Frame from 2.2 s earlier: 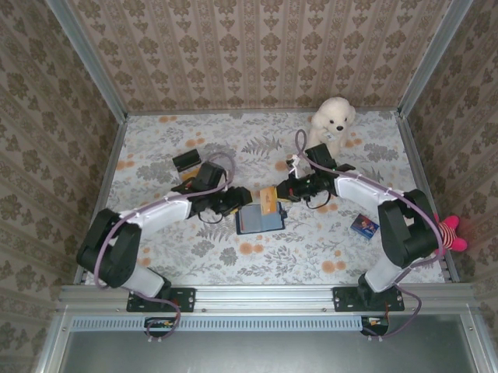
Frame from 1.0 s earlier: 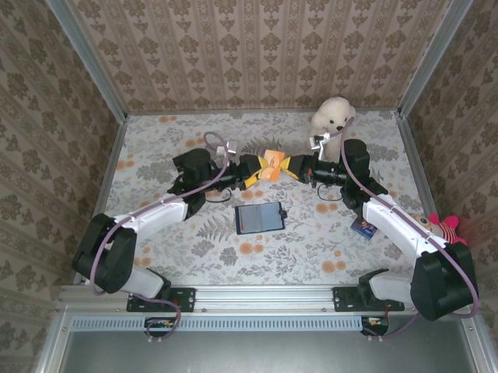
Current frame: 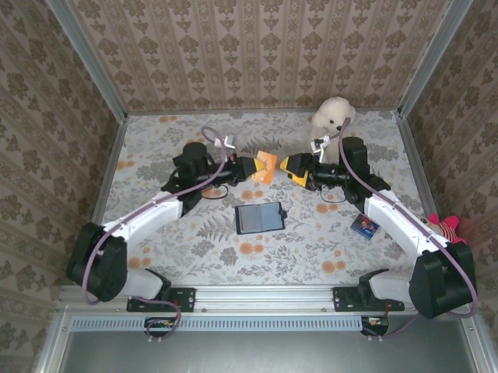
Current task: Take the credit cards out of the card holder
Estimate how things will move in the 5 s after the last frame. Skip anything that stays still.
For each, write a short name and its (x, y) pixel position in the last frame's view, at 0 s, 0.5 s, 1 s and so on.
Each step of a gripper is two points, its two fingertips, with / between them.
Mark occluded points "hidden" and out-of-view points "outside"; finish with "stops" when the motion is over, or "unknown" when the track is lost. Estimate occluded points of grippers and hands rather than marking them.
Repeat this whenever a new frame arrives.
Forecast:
orange credit card: (265, 167) (207, 143) (197, 156) (195, 170) (194, 170) stops
robot's left gripper: (262, 166)/(262, 166) (201, 139)/(201, 139) (196, 156)/(196, 156) (197, 174)/(197, 174) (194, 172)/(194, 172) (193, 173)/(194, 175) (188, 165)/(192, 172) (180, 146)/(191, 153) (163, 158)/(190, 159) (162, 178)/(186, 169) (167, 188)/(191, 177)
robot's right gripper: (281, 166)/(288, 175) (286, 165)/(299, 177) (283, 159)/(297, 169) (283, 159)/(297, 170) (282, 159)/(296, 170) (282, 159)/(296, 171) (281, 159)/(295, 171) (273, 169)/(290, 178) (250, 206)/(274, 203) (243, 218)/(268, 210) (243, 223)/(268, 214)

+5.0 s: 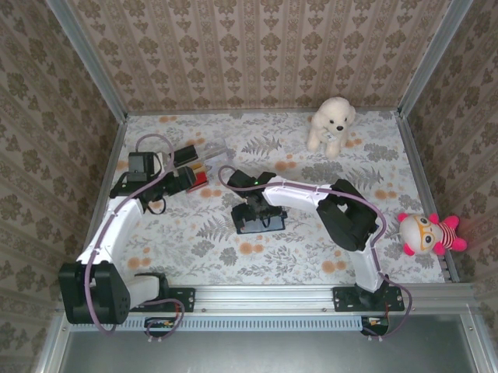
robot's left gripper: (167, 188)/(191, 177) (170, 189)/(193, 178) (189, 194)/(205, 186) (226, 203)/(230, 201) (244, 215)/(245, 215) (243, 216)/(243, 215) (245, 214)/(247, 213) (262, 209)/(264, 209) (239, 206)/(242, 204) (238, 215)/(239, 214) (241, 217)/(242, 216)
robot's right gripper: (243, 223)/(268, 214) (246, 221)/(266, 214) (251, 219)/(264, 216) (253, 217)/(261, 216) (253, 216)/(260, 215) (262, 209)/(275, 207) (276, 191)/(290, 191) (273, 191)/(286, 192) (261, 197)/(271, 199) (254, 209)/(258, 210) (253, 210)/(258, 211)

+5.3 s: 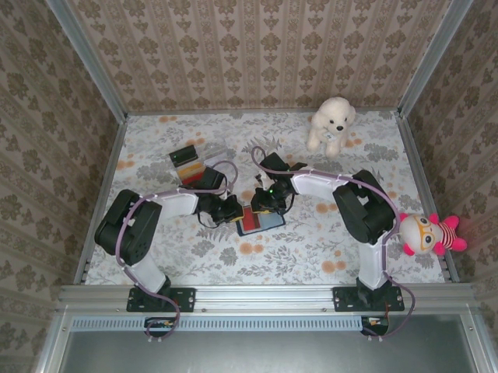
robot's right gripper: (254, 211)/(259, 211) (254, 212)/(258, 213) (256, 211)/(257, 211) (259, 210)/(259, 210) (259, 210)/(259, 210) (261, 210)/(261, 210) (260, 205)/(260, 205) (257, 208)/(262, 209) (257, 210)/(259, 210) (262, 207)/(263, 208) (265, 204)/(266, 204)

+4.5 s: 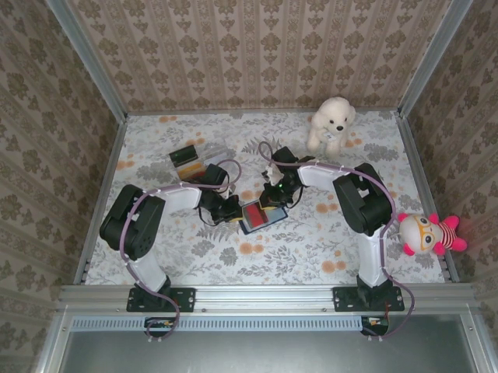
red credit card: (256, 214) (258, 213) (262, 210) (267, 207) (265, 196) (261, 182) (259, 177) (250, 174) (238, 171) (213, 167) (199, 171)
robot's left gripper: (240, 218)/(240, 218) (240, 218)/(240, 218) (247, 210)/(247, 210) (247, 212)/(247, 212) (242, 199)/(252, 193) (251, 191)/(259, 182) (260, 178)/(263, 174) (259, 177)/(259, 176) (246, 176)/(246, 176) (209, 167)/(209, 167) (199, 175)/(199, 175)
robot's right gripper: (262, 208)/(263, 208) (265, 204)/(266, 204) (266, 205)/(266, 205) (271, 199)/(271, 199) (273, 191)/(273, 191) (267, 175)/(267, 175) (266, 171)/(266, 171) (268, 170)/(268, 170) (270, 168)/(280, 178) (273, 170)/(289, 179) (277, 169)/(292, 179)

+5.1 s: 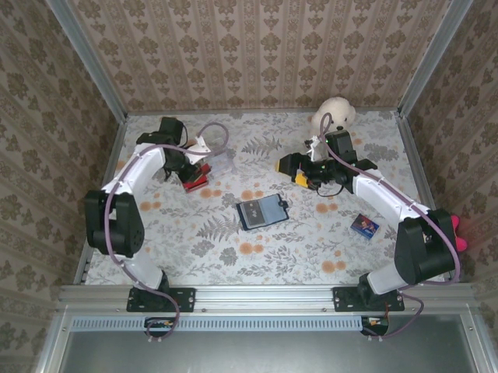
robot's left gripper: (198, 175)/(198, 176) (194, 177)/(194, 177) (192, 178)/(193, 180) (190, 172)/(192, 176) (170, 135)/(191, 146) (161, 166)/(186, 160) (182, 185)/(203, 174) (225, 204)/(237, 198) (240, 210)/(244, 208) (246, 208)/(248, 206) (246, 212)/(249, 210)
robot's right gripper: (276, 169)/(292, 179) (275, 167)/(289, 179) (275, 167)/(289, 180) (275, 167)/(289, 180) (262, 190)/(283, 194) (257, 211)/(281, 210) (254, 208)/(278, 209) (256, 213)/(277, 218) (262, 204)/(276, 207) (266, 211)/(277, 213) (265, 212)/(277, 214)

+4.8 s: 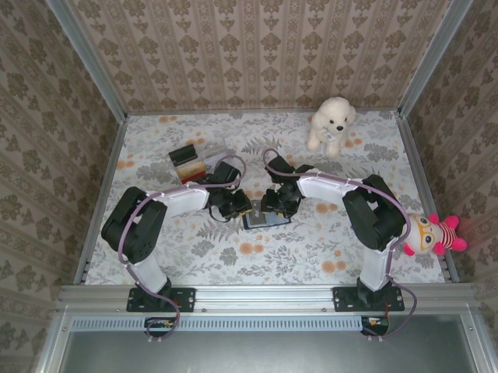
dark blue card holder: (266, 212) (267, 212) (268, 212) (268, 212) (266, 212) (259, 214) (254, 215) stops
robot's left gripper: (246, 211)/(249, 210) (245, 214)/(250, 211) (250, 213)/(252, 212) (254, 209)/(257, 208) (259, 207)/(259, 206) (247, 209)/(247, 209) (255, 208)/(263, 206) (249, 204)/(255, 202) (251, 210)/(256, 208) (251, 214)/(256, 211) (249, 215)/(255, 212)
robot's right gripper: (266, 211)/(277, 214) (265, 212)/(277, 214) (266, 212)/(276, 214) (268, 211)/(276, 213) (268, 208)/(275, 210) (270, 198)/(277, 200) (272, 199)/(280, 201) (273, 200)/(279, 202) (268, 211)/(271, 212) stops

